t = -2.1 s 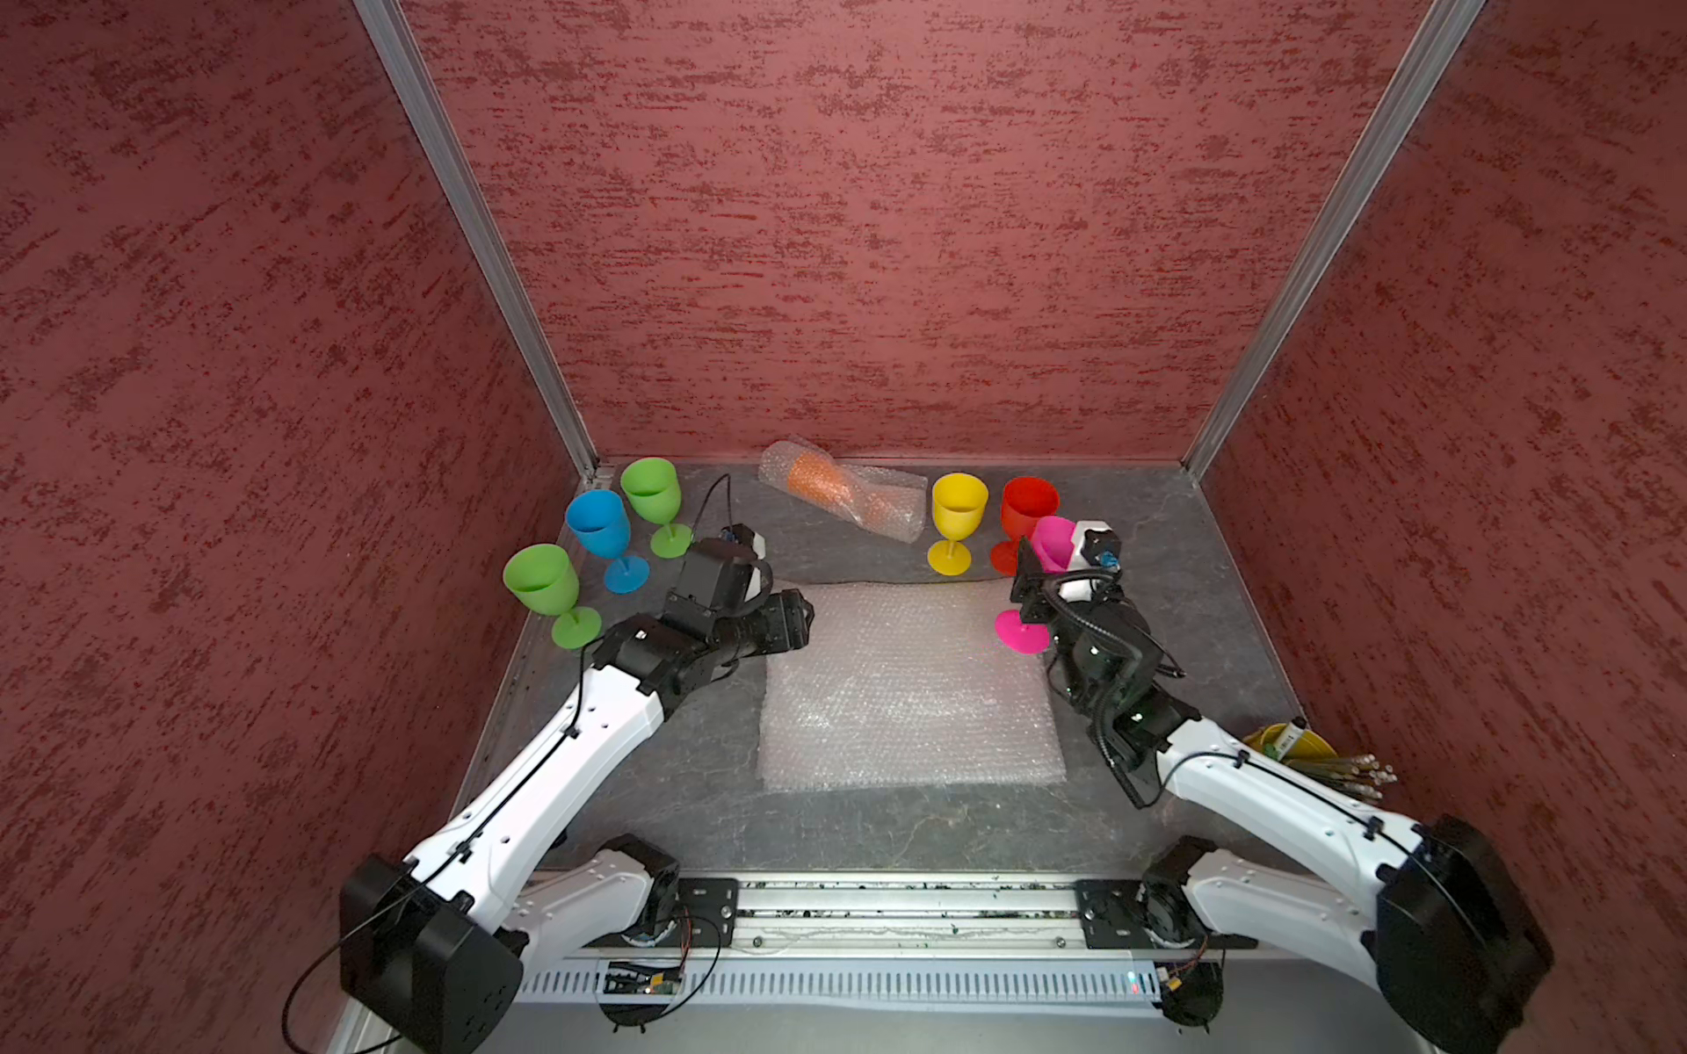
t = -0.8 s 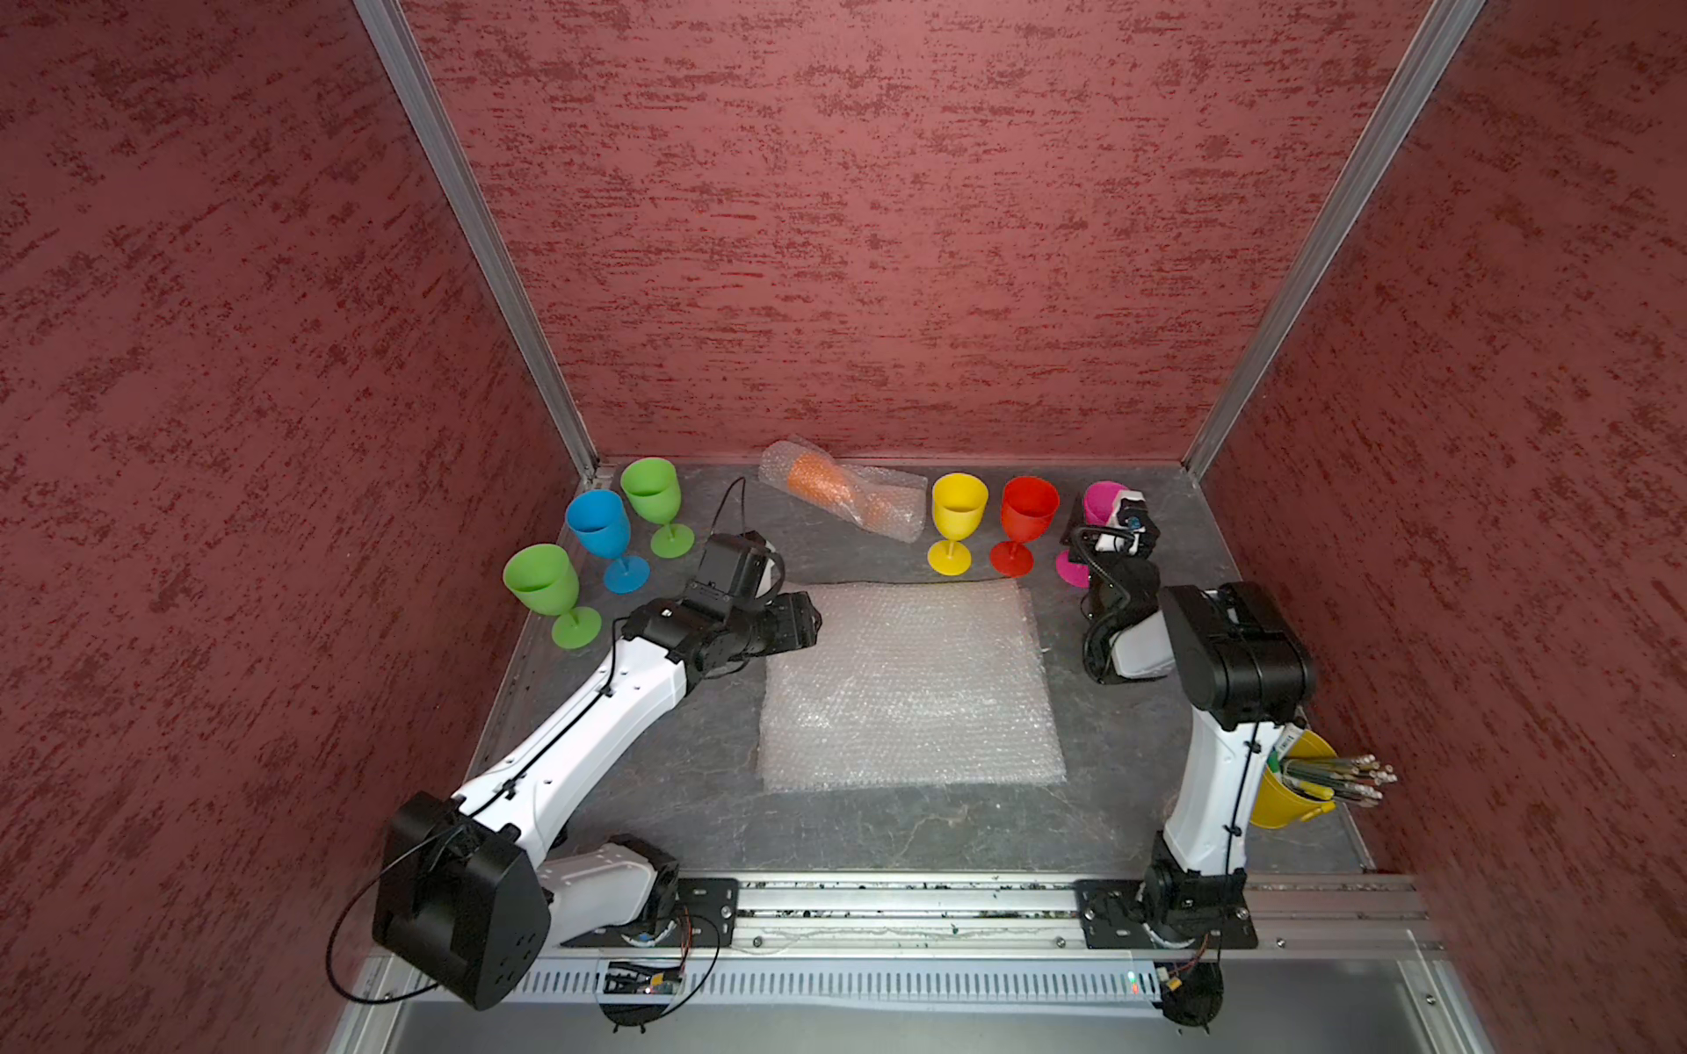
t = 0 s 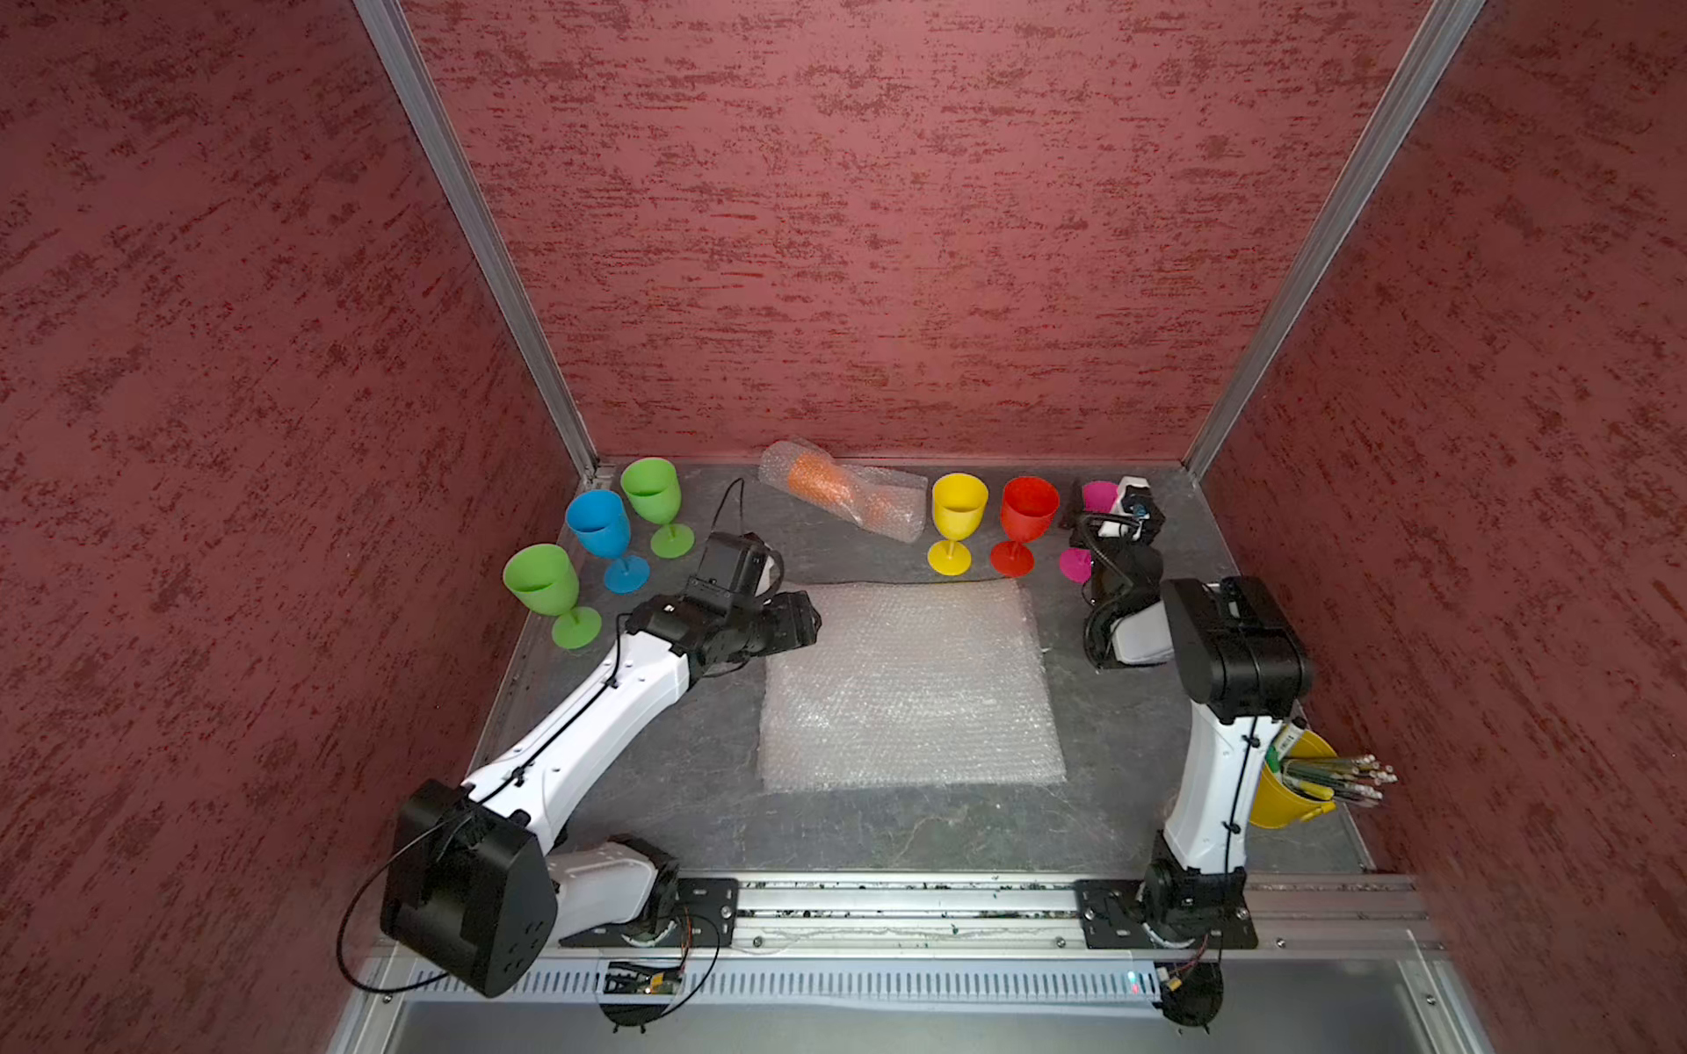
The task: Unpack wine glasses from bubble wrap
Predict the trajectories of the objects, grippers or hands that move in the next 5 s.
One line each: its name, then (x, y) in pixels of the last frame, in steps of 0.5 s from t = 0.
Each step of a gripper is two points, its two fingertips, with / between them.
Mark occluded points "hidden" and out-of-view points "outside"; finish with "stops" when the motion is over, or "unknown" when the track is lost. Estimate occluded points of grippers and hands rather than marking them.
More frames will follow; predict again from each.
orange wine glass: (836, 490) (836, 490) (836, 490) (836, 490) (836, 490) (836, 490) (829, 486) (815, 506) (807, 524) (816, 515) (834, 543)
clear bubble wrap sheet: (843, 490) (843, 490) (843, 490) (852, 492) (854, 493) (856, 493) (846, 489) (831, 510) (823, 529) (831, 521) (846, 552)
robot's left gripper: (773, 632)/(819, 621) (768, 622)/(815, 611) (745, 616)/(805, 593) (778, 527)/(817, 481) (798, 502)/(826, 457) (803, 501)/(827, 457) (794, 487)/(812, 452) (778, 509)/(799, 473) (761, 531)/(793, 488) (777, 522)/(801, 488) (773, 419)/(806, 384)
robot's right gripper: (1084, 479)/(1143, 487) (1126, 420)/(1198, 435) (962, 402)/(1041, 391) (940, 488)/(998, 489) (950, 524)/(1003, 525) (951, 539)/(1005, 542) (950, 544)/(1003, 547) (956, 545)/(1008, 548) (957, 550)/(1008, 553) (958, 551)/(1009, 553) (967, 544)/(1018, 537)

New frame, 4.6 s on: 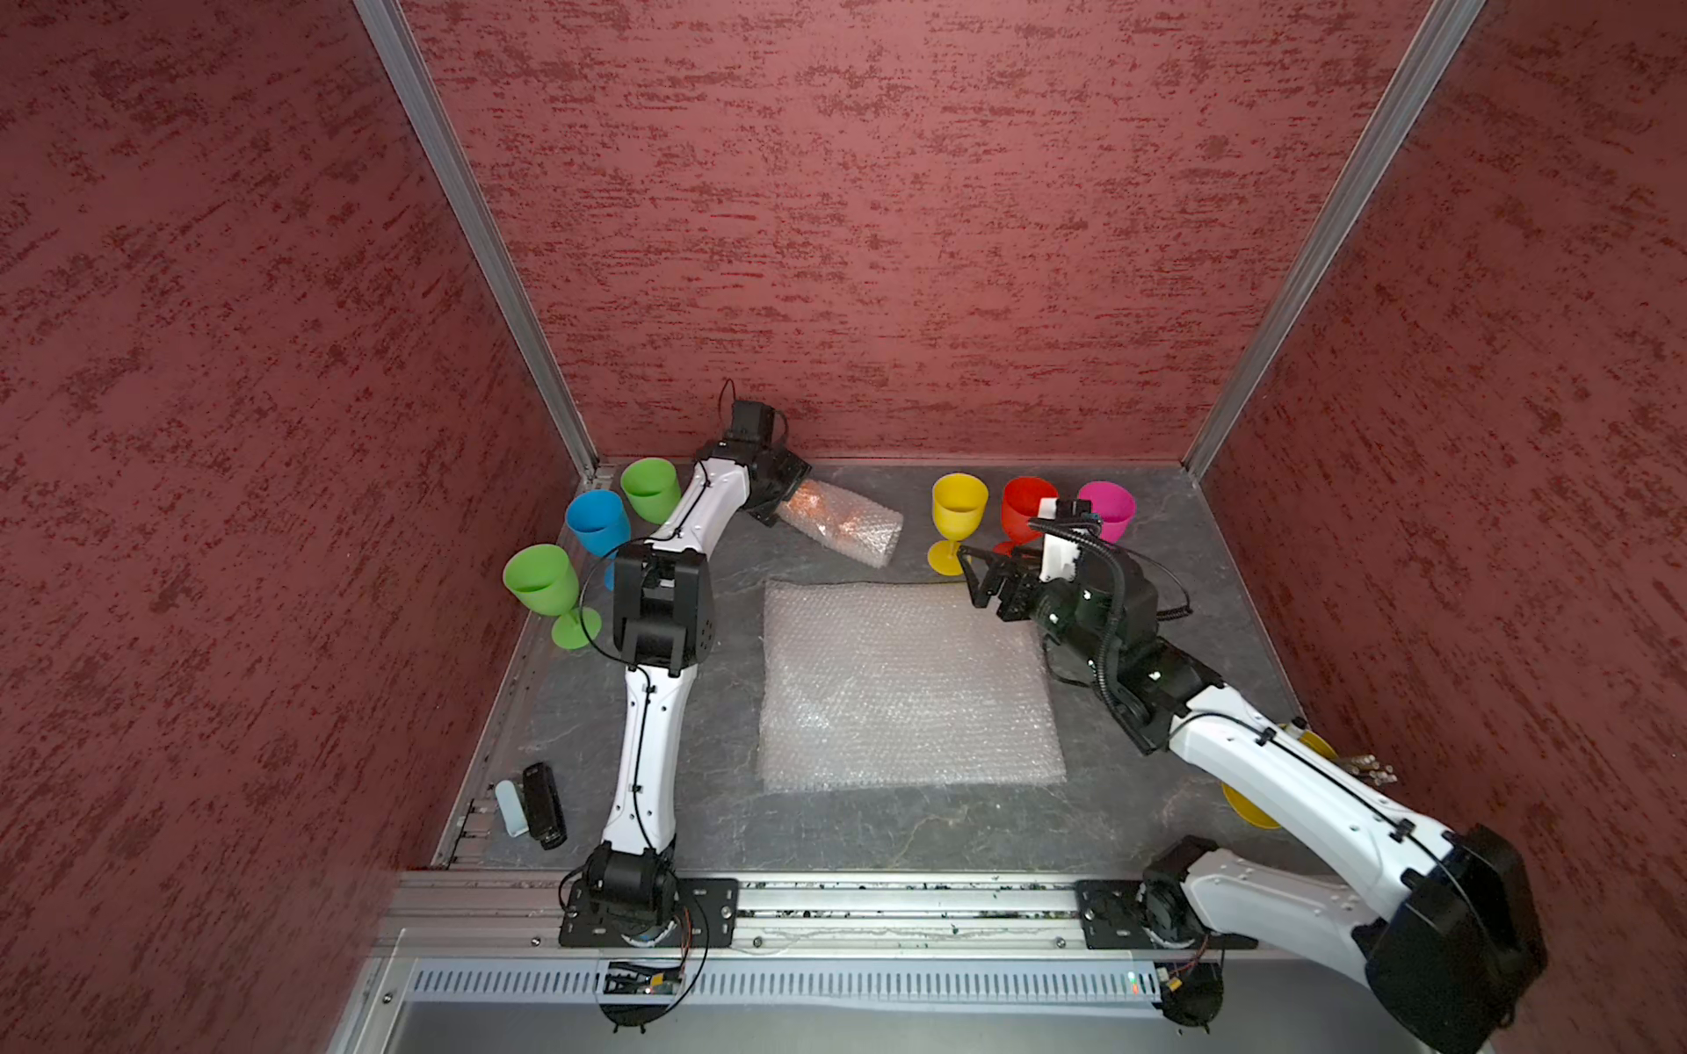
orange wine glass: (817, 514) (838, 551) (859, 588) (872, 593) (886, 603) (909, 627) (931, 645) (932, 643) (936, 640) (936, 631) (923, 635)
clear bubble wrap sheet: (833, 519) (849, 560) (865, 601) (875, 611) (887, 626) (908, 643) (926, 653) stops
robot's left gripper: (781, 509)/(805, 474) (771, 434)/(806, 404) (859, 555)/(880, 549) (878, 562)/(895, 561) (884, 584)/(906, 580) (852, 636)/(890, 609) (859, 637)/(907, 620) (895, 666)/(924, 661) (922, 657)/(924, 656) stops
robot's right gripper: (958, 552)/(1008, 552) (976, 537)/(1025, 525) (926, 594)/(954, 577) (910, 621)/(926, 610) (913, 633)/(914, 632) (928, 672)/(929, 672) (925, 656)/(949, 655) (947, 652)/(971, 653) (951, 653)/(976, 654) (931, 626)/(967, 624) (929, 641)/(959, 638)

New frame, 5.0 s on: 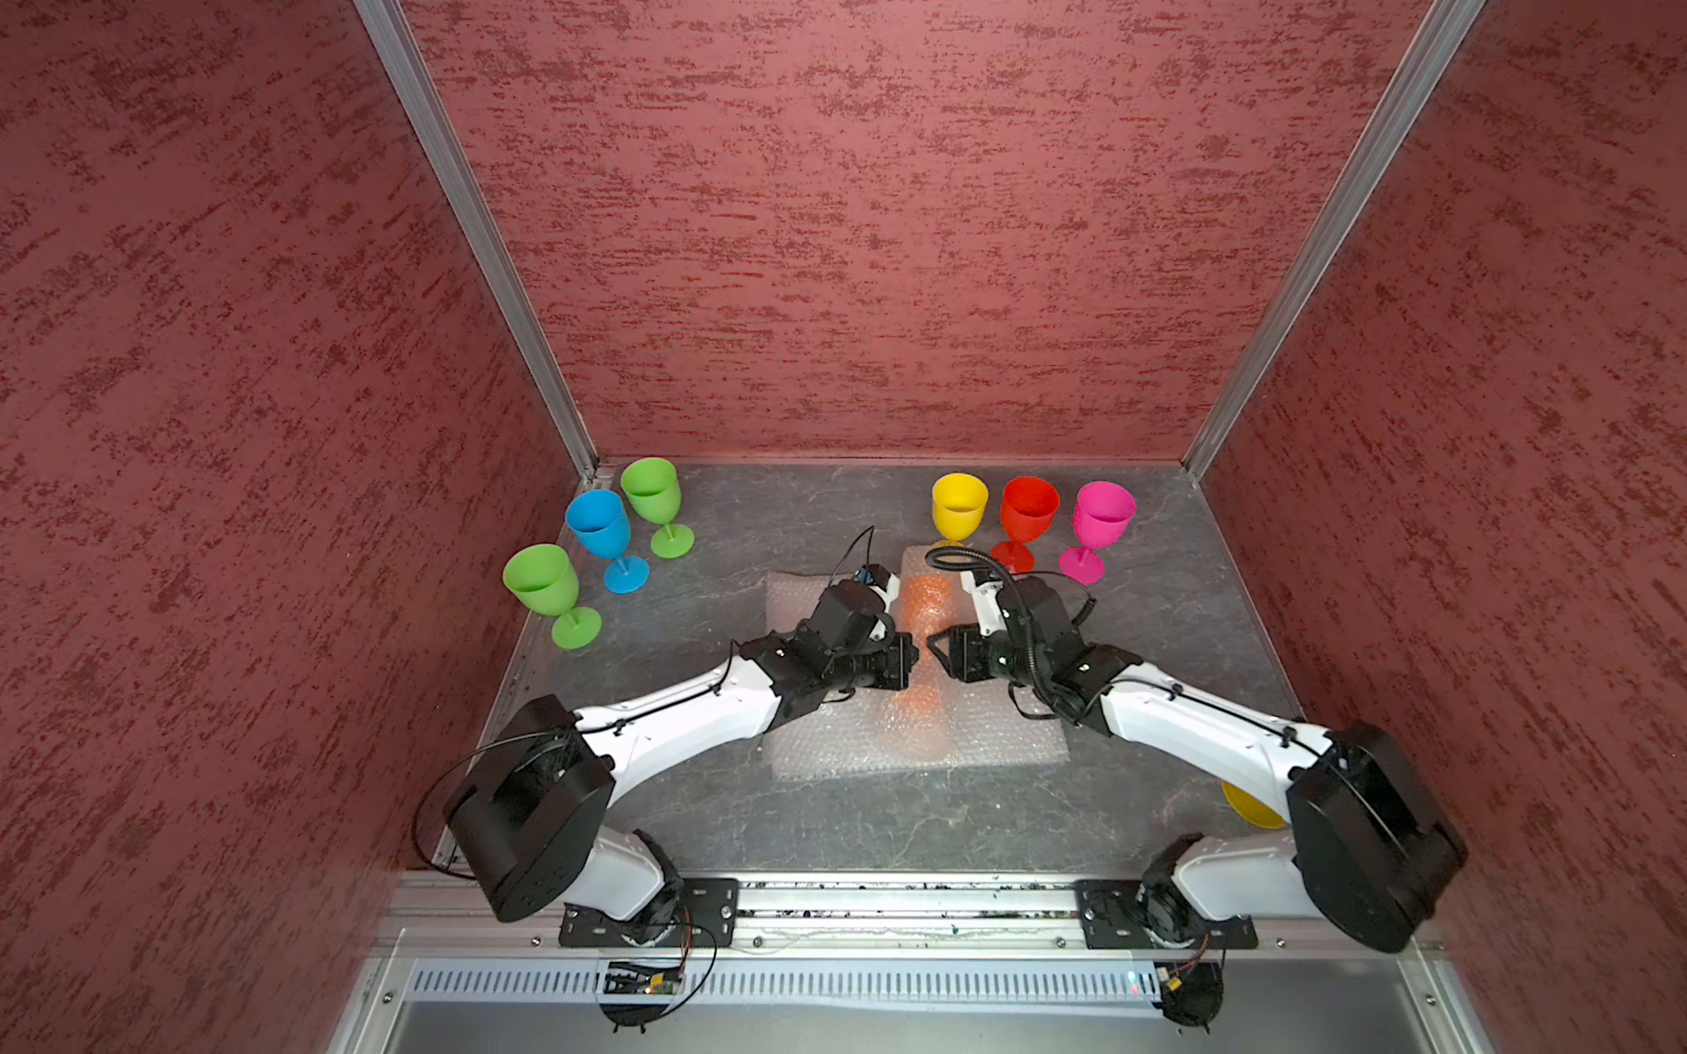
robot's left gripper: (917, 655)/(918, 655) (902, 654)/(903, 654) (892, 654)/(893, 654) (885, 656)/(886, 656) (878, 662)/(879, 662) (860, 664)/(862, 664) (823, 675)/(866, 671) (834, 651)/(880, 647) (833, 657)/(879, 651) (839, 663)/(882, 651) (823, 668)/(867, 654)
robot's right gripper: (930, 641)/(956, 638) (944, 631)/(946, 631) (951, 628)/(952, 628) (954, 627)/(955, 627) (960, 630)/(961, 630) (982, 624)/(984, 624) (979, 623)/(1009, 625) (979, 623)/(1009, 627) (983, 624)/(1014, 627) (991, 625)/(993, 625) (1007, 621)/(1010, 622)

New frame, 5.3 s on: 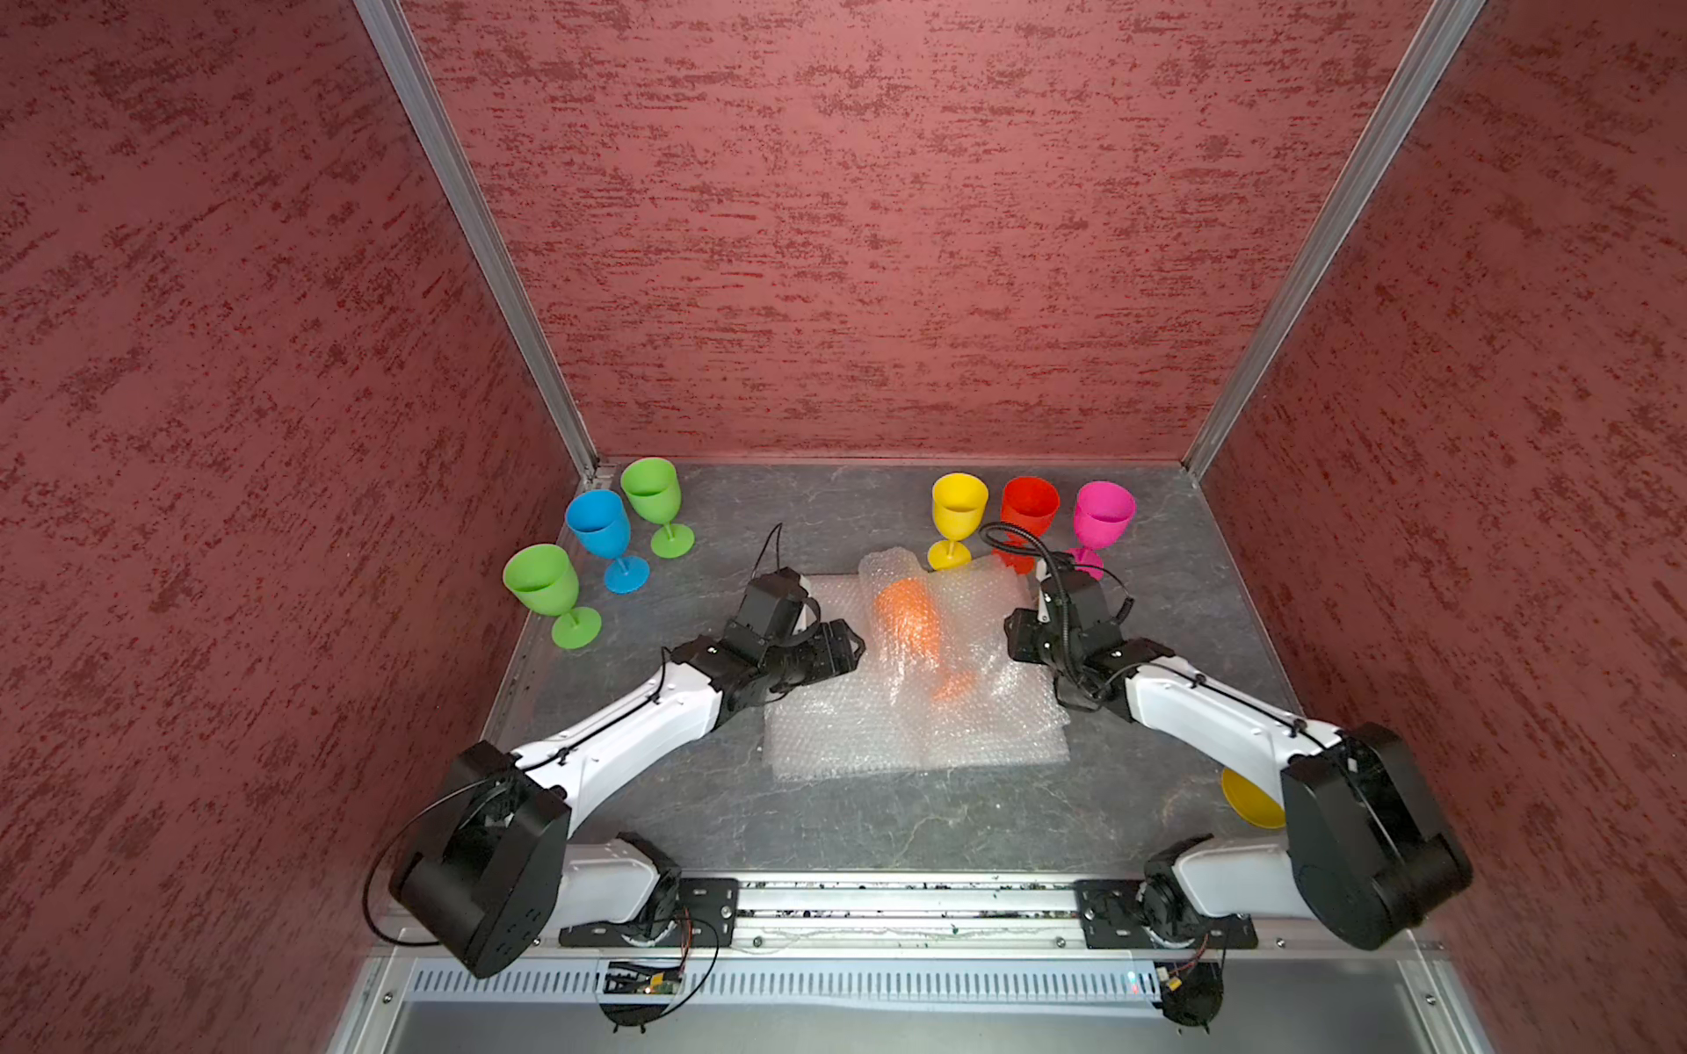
robot's left gripper: (819, 660)/(863, 646) (798, 628)/(845, 619) (770, 605)/(819, 596) (745, 607)/(794, 595) (758, 679)/(802, 651) (786, 693)/(808, 679) (784, 653)/(789, 651) (728, 599)/(769, 582) (828, 600)/(890, 573) (876, 627)/(933, 601) (886, 625)/(936, 602)
robot's right gripper: (1005, 623)/(1031, 627) (986, 625)/(988, 625) (861, 638)/(865, 637) (778, 657)/(800, 649) (931, 584)/(969, 584) (987, 625)/(1025, 630) (981, 623)/(1021, 626) (976, 606)/(1019, 604) (1003, 603)/(1046, 604) (1009, 619)/(1051, 622) (1000, 632)/(1038, 635)

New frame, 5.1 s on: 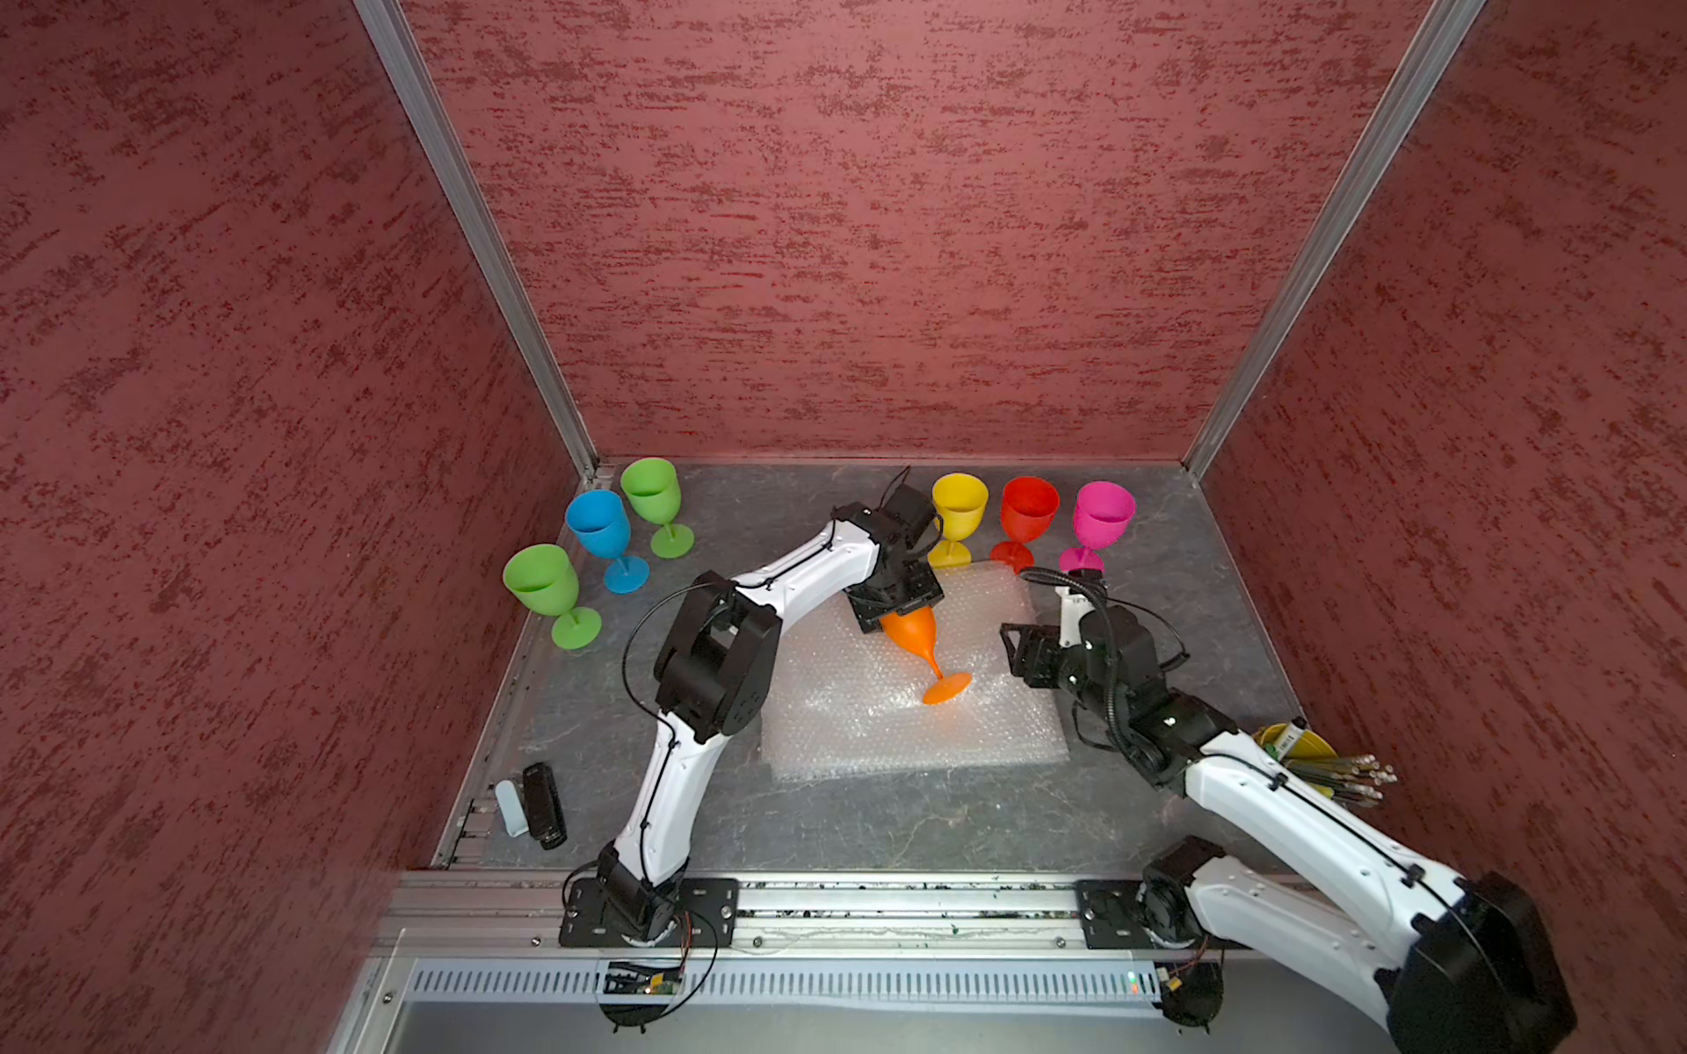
orange wine glass: (920, 635) (896, 624) (891, 566) (885, 508) (889, 483) (893, 503) (893, 513) stops
robot's left gripper: (884, 626)/(930, 605) (862, 603)/(906, 583) (863, 502)/(907, 510) (854, 465)/(895, 480) (870, 454)/(911, 471) (878, 474)/(922, 493) (868, 476)/(920, 498) (829, 428)/(893, 451) (709, 521)/(777, 529) (657, 595)/(717, 588) (662, 588)/(722, 584)
robot's right gripper: (1001, 629)/(1040, 632) (1006, 616)/(1044, 618) (1026, 587)/(1065, 589) (1018, 582)/(1056, 584) (1014, 583)/(1053, 585) (1017, 580)/(1058, 581) (1019, 579)/(1062, 581) (1036, 545)/(1102, 548) (1047, 596)/(1120, 591) (1090, 581)/(1160, 592) (1110, 577)/(1177, 588)

